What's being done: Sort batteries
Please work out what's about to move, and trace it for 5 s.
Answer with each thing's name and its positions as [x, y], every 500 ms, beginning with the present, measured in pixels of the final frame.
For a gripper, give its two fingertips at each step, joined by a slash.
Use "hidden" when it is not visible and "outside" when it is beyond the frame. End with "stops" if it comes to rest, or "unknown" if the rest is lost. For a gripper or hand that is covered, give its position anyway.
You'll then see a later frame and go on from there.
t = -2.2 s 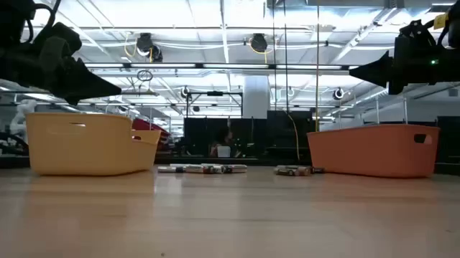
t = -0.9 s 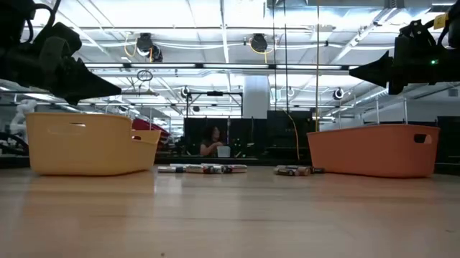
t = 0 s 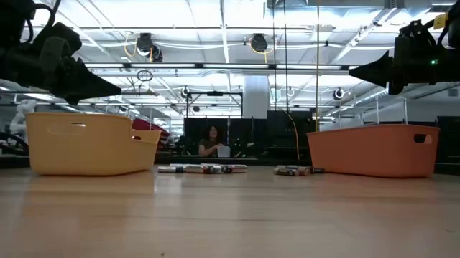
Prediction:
robot's left gripper: [120, 91]/[120, 91] [120, 91]/[120, 91] [120, 91]/[120, 91] [122, 87]/[122, 87] [126, 75]/[128, 71] [129, 62]/[130, 56] [145, 64]/[147, 59] [149, 72]/[152, 67] [156, 61]/[159, 56] [159, 70]/[162, 66] [161, 72]/[164, 71]
robot's right gripper: [349, 73]/[349, 73] [349, 72]/[349, 72] [349, 68]/[349, 68] [343, 77]/[343, 79] [334, 71]/[333, 78] [319, 66]/[317, 72] [263, 73]/[262, 77] [253, 83]/[252, 86] [248, 74]/[249, 80] [274, 110]/[271, 110] [272, 139]/[267, 138]

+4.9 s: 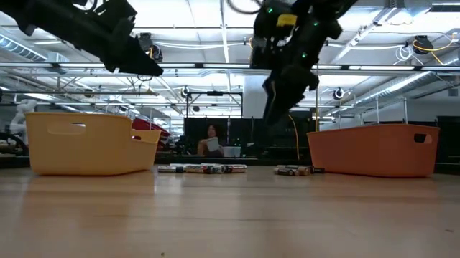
robot's right gripper: [267, 126]/[263, 126] [278, 148]/[270, 146] [287, 165]/[269, 158] [295, 171]/[275, 167] [297, 177]/[276, 174] [295, 177]/[277, 175] [293, 177]/[277, 175] [292, 176]/[276, 175] [291, 174]/[276, 172] [287, 168]/[272, 167] [287, 168]/[272, 167]

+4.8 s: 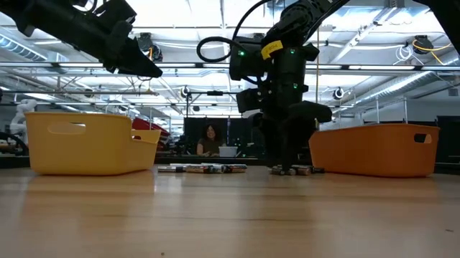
copper and black battery: [277, 171] [278, 171] [279, 171] [279, 171] [279, 171] [279, 171] [279, 171] [279, 171] [279, 171] [279, 156] [278, 137]
robot's right gripper: [283, 168]/[268, 166] [287, 168]/[275, 167] [286, 169]/[270, 165] [281, 167]/[265, 165] [283, 170]/[267, 167] [283, 170]/[267, 167] [284, 177]/[267, 174] [287, 181]/[274, 178] [285, 181]/[273, 179] [277, 158]/[267, 157] [301, 118]/[293, 117]

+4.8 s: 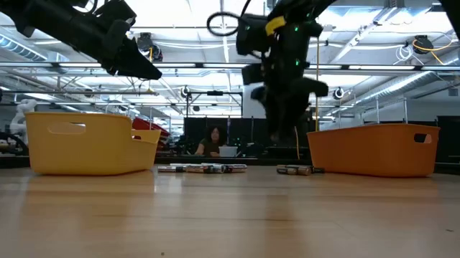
copper and black battery: [302, 171] [302, 171] [302, 171] [302, 171] [302, 171] [302, 171] [301, 171] [299, 171] [303, 171] [307, 171] [311, 145]
robot's right gripper: [280, 137]/[272, 136] [330, 111]/[325, 112] [329, 114]/[319, 114] [291, 113]/[278, 110] [305, 149]/[281, 142] [308, 161]/[282, 155] [312, 171]/[285, 165] [312, 179]/[287, 171] [306, 177]/[290, 175] [298, 176]/[297, 176] [296, 159]/[294, 158]

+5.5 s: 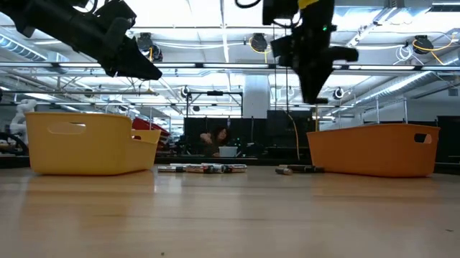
copper and black battery: [316, 101] [344, 92] hidden hidden hidden hidden hidden hidden hidden hidden hidden
robot's left gripper: [160, 77]/[162, 74] [160, 78]/[162, 74] [159, 79]/[161, 76] [161, 77]/[163, 72] [161, 77]/[163, 73] [160, 78]/[162, 74] [160, 80]/[161, 76] [159, 80]/[161, 76] [160, 82]/[161, 79] [166, 91]/[168, 89] [174, 90]/[176, 89]
robot's right gripper: [310, 103]/[309, 103] [346, 109]/[344, 109] [329, 113]/[323, 113] [290, 118]/[282, 117] [287, 159]/[283, 159] [279, 171]/[281, 171] [281, 182]/[281, 182] [289, 123]/[289, 123] [332, 107]/[331, 105] [262, 110]/[262, 111] [283, 154]/[279, 153]

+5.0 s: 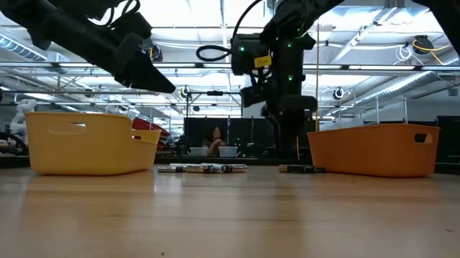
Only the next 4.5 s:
robot's left gripper: [174, 90]/[176, 89] [178, 94]/[180, 92] [178, 93]/[180, 92] [186, 93]/[186, 91] [208, 111]/[210, 109] [210, 135]/[213, 134] [192, 149]/[192, 150] [196, 154]/[194, 156] [199, 168]/[196, 171] [200, 170]/[197, 173]
robot's right gripper: [283, 154]/[279, 153] [281, 158]/[278, 157] [260, 147]/[259, 146] [248, 72]/[250, 73] [273, 58]/[274, 59] [290, 61]/[290, 63] [307, 30]/[307, 31] stops

